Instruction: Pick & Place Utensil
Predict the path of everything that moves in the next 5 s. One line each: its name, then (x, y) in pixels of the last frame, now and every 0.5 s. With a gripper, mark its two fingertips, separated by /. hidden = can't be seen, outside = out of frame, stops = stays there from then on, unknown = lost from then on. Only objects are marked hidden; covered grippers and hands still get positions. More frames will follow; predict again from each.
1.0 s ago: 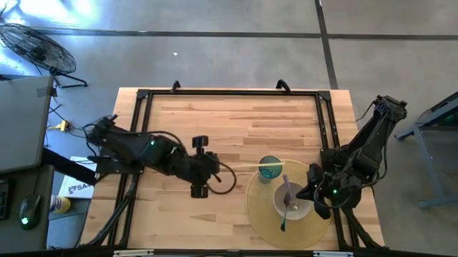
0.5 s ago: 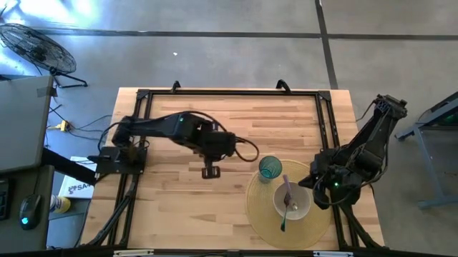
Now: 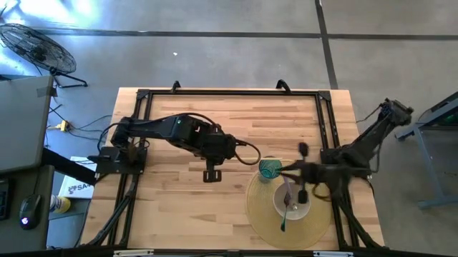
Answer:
pale yellow straw: (252, 157) (253, 153) (252, 153) (248, 156) (262, 161) (267, 153) (266, 169) stops
robot's left gripper: (223, 157)/(223, 157) (226, 155)/(227, 156) (227, 155)/(227, 156) (226, 152)/(227, 157) (201, 129)/(204, 145) (194, 138)/(199, 153) (192, 146)/(195, 161) (168, 132)/(173, 145) (182, 135)/(183, 148) (169, 124)/(171, 136) (180, 134)/(182, 146)
robot's right gripper: (278, 172)/(278, 170) (245, 157)/(246, 149) (241, 152)/(242, 148) (241, 154)/(241, 153) (255, 158)/(255, 158) (262, 152)/(262, 152) (264, 155)/(265, 151) (275, 157)/(276, 149) (271, 151)/(271, 150) (296, 142)/(296, 142) (291, 156)/(291, 156)

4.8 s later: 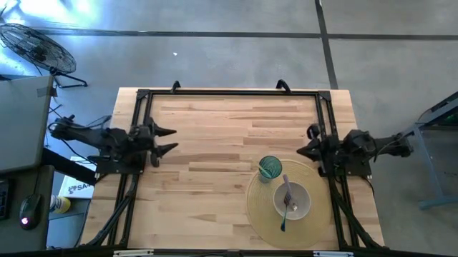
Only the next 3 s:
robot's left gripper: (176, 131)/(178, 142) (183, 141)/(184, 150) (180, 160)/(180, 160) (177, 170)/(177, 171) (180, 162)/(180, 162) stops
robot's right gripper: (297, 150)/(297, 150) (290, 155)/(290, 155) stops

